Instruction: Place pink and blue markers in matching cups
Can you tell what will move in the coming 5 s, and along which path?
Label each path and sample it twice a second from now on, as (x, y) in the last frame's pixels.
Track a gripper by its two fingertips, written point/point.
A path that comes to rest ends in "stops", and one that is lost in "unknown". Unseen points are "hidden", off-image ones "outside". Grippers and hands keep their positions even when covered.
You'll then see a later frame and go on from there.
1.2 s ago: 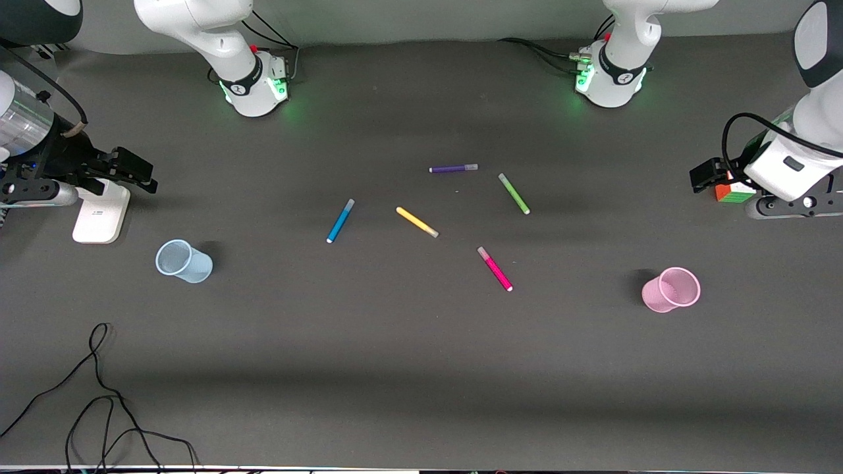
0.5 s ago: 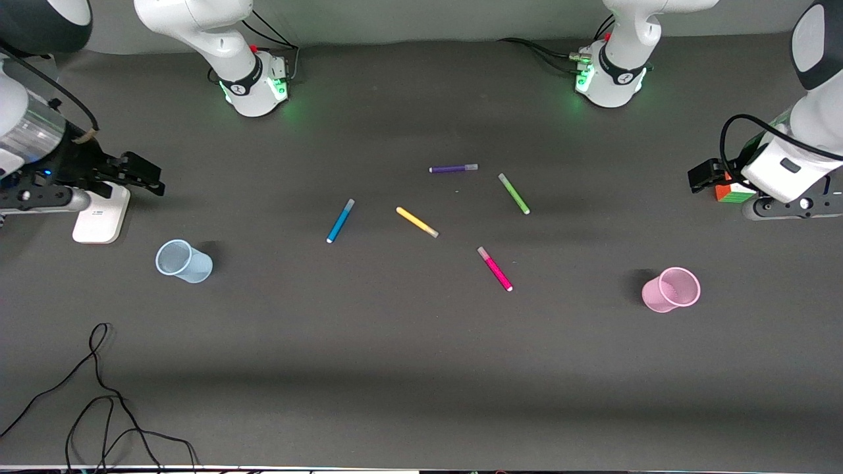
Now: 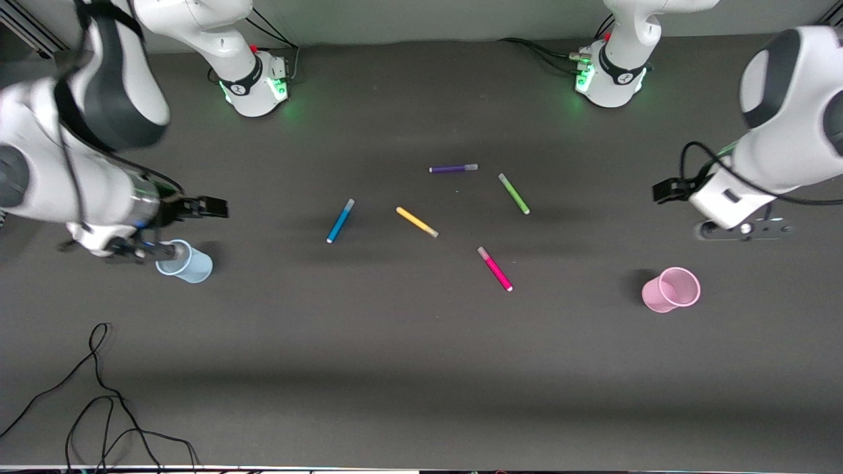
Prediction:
blue marker: (340, 221) (340, 221) (340, 221) (340, 221) (340, 221) (336, 223) (283, 230) (219, 238) (158, 246) (160, 251) (161, 256)
pink marker: (495, 269) (495, 269) (495, 269) hidden hidden hidden hidden hidden (631, 262) (647, 262) (663, 261)
robot's left gripper: (663, 199)/(714, 197) (576, 217)/(620, 209) (504, 244)/(538, 225) (477, 267)/(506, 246) (474, 270)/(500, 249) (478, 261)/(493, 249) (480, 255)/(485, 251) (523, 252)/(528, 248) (619, 243)/(625, 239) (666, 241)/(672, 238) (664, 242)/(670, 239)
robot's right gripper: (182, 215)/(223, 212) (254, 221)/(289, 221) (304, 228)/(333, 236) (316, 228)/(341, 236) (327, 231)/(336, 234) (327, 234)/(332, 235) (272, 242)/(278, 243) (183, 246)/(190, 246) (142, 256)/(151, 255) (133, 265)/(141, 263) (148, 263)/(156, 261)

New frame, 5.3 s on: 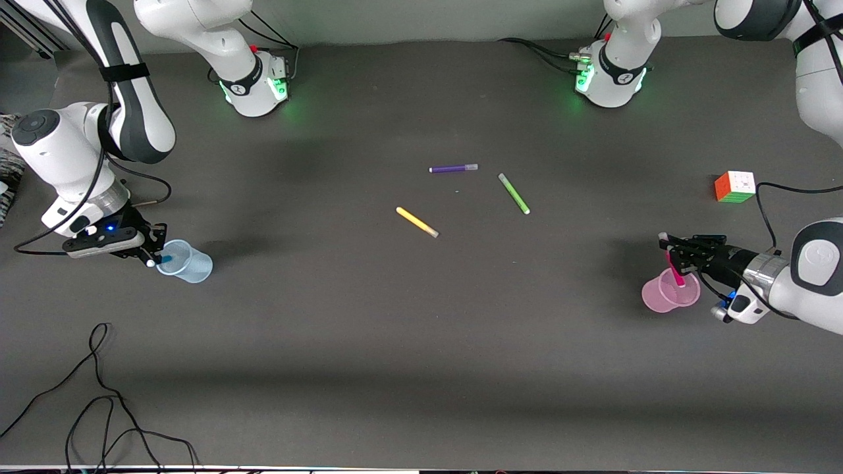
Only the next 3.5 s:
pink marker: (673, 261) (671, 275) (670, 284) stops
robot's left gripper: (661, 243)/(667, 239) (657, 248)/(670, 240) (653, 254)/(681, 239) (660, 252)/(698, 241) (671, 225)/(715, 215) (685, 184)/(735, 175) stops
robot's right gripper: (148, 263)/(158, 261) (133, 263)/(170, 255) (125, 259)/(166, 249) (104, 231)/(150, 220) (88, 178)/(140, 167) (85, 195)/(137, 186) (93, 200)/(143, 194) (100, 196)/(148, 191)

